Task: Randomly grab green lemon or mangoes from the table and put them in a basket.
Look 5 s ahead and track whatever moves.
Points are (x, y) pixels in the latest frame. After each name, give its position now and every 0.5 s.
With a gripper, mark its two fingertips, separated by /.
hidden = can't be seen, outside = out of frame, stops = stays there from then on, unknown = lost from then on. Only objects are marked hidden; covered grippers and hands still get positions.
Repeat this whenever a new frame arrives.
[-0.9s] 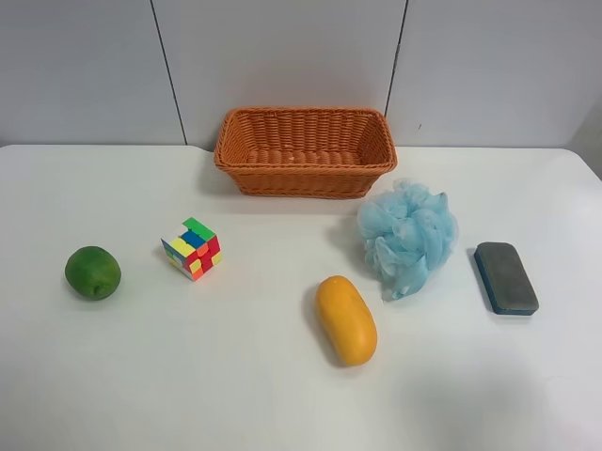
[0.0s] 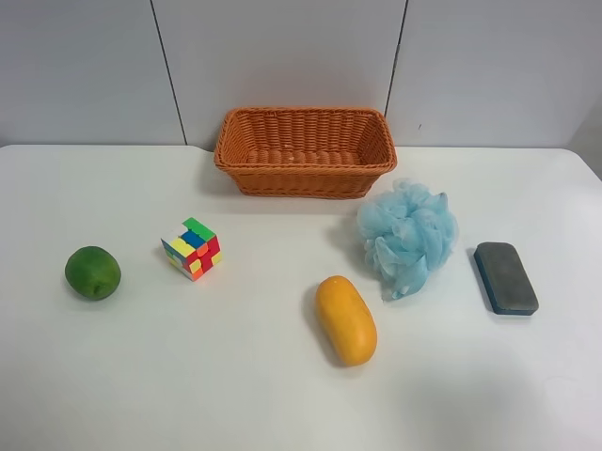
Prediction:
yellow mango: (346, 320) (346, 320) (346, 320) (346, 320) (346, 320) (346, 320) (346, 320) (349, 323) (343, 244) (362, 152) (369, 108)
black gripper: outside outside (366, 182)/(440, 147) (312, 255)/(386, 218) (296, 326)/(364, 291) (316, 342)/(378, 309) (318, 342)/(374, 313) (325, 341)/(374, 315) (315, 262)/(372, 236) (337, 167)/(390, 151) (347, 121)/(394, 114)

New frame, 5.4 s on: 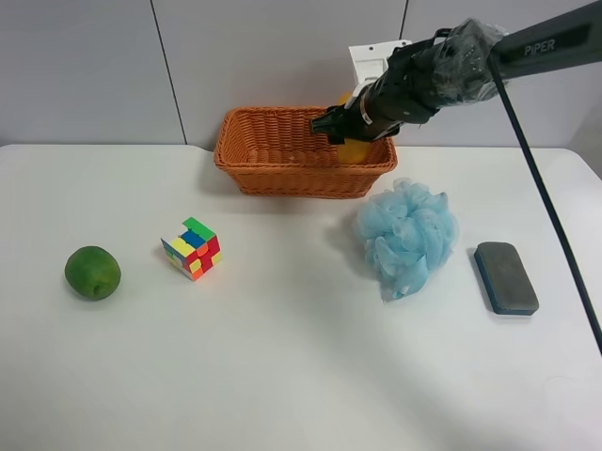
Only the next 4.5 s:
yellow mango: (354, 130) (341, 143) (331, 153) stops
black gripper: (332, 144)/(378, 137) (324, 144)/(387, 136) (350, 110)/(427, 89) outside outside outside outside outside outside outside

